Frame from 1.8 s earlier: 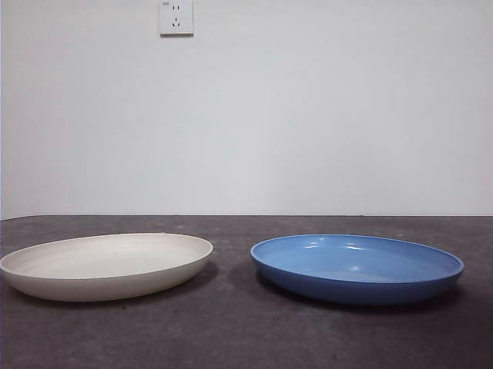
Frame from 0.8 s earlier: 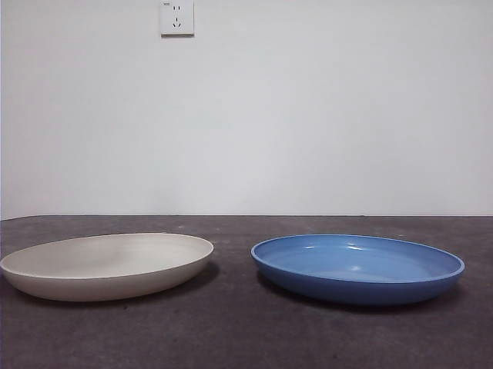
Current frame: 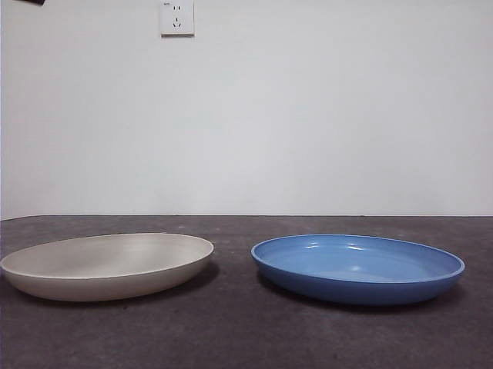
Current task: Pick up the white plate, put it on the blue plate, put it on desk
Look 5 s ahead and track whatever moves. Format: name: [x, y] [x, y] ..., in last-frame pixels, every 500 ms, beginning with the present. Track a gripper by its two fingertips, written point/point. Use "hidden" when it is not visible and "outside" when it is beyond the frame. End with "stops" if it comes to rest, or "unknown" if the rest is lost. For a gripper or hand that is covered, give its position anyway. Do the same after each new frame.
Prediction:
white plate: [107, 267] [107, 267] [107, 267] [107, 267] [107, 267] [107, 267] [107, 267] [107, 267] [114, 267] [124, 255] [152, 213]
left gripper: [44, 1]/[42, 5] [37, 9]/[34, 15] outside [66, 107]/[0, 150] [76, 157]/[6, 201] [86, 199]/[15, 243] [89, 218]/[19, 260] [84, 228]/[24, 260] [67, 244]/[39, 258] [55, 250]/[47, 254] [76, 212]/[69, 217]

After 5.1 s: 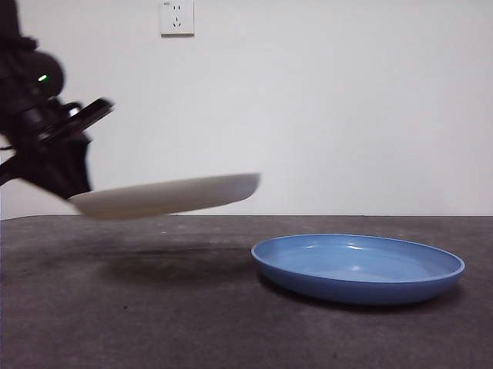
white plate: [166, 196] [271, 165] [351, 196] [367, 242] [364, 244] [358, 252] [354, 256] stops
left gripper: [89, 195]/[82, 201] [186, 157]/[178, 160] [259, 185]/[252, 189] [273, 224]/[265, 228] [273, 225]/[263, 230] [290, 211]/[255, 226] [302, 169]/[244, 195] [299, 93]/[231, 132] outside outside outside

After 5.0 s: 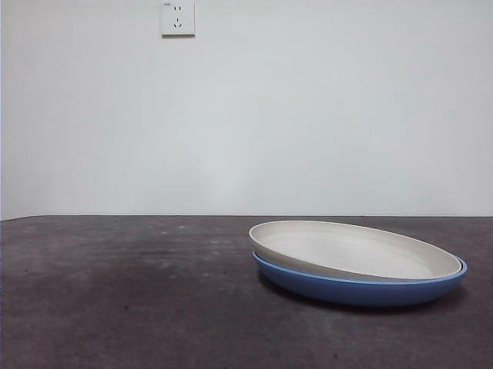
white plate: [354, 256] [354, 256] [354, 256] [354, 256] [354, 256] [354, 256] [354, 257] [348, 236] [310, 209] [248, 214] [237, 259]
blue plate: [359, 271] [359, 271] [359, 271] [359, 271] [359, 271] [359, 271] [358, 272] [352, 247] [314, 220] [252, 226] [243, 273]
right gripper: outside [430, 54]/[491, 95] [392, 159]/[466, 200] [387, 212]/[458, 247] [380, 232]/[450, 259] [394, 246]/[438, 257] [423, 262]/[436, 263] [420, 236]/[429, 236] [383, 206]/[393, 206] [329, 211]/[338, 211] [319, 251]/[332, 252]

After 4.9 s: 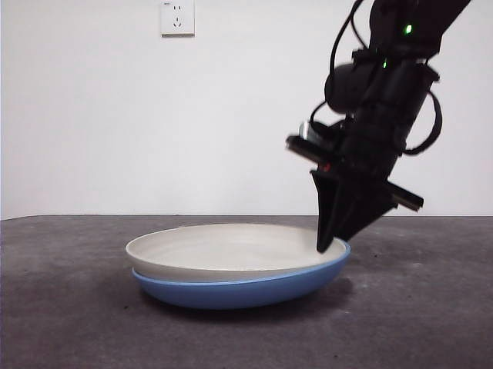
right gripper: [320, 251]/[330, 251] [315, 249]/[338, 254] [305, 189]/[380, 215] [332, 22]/[412, 68] outside outside outside outside outside outside outside

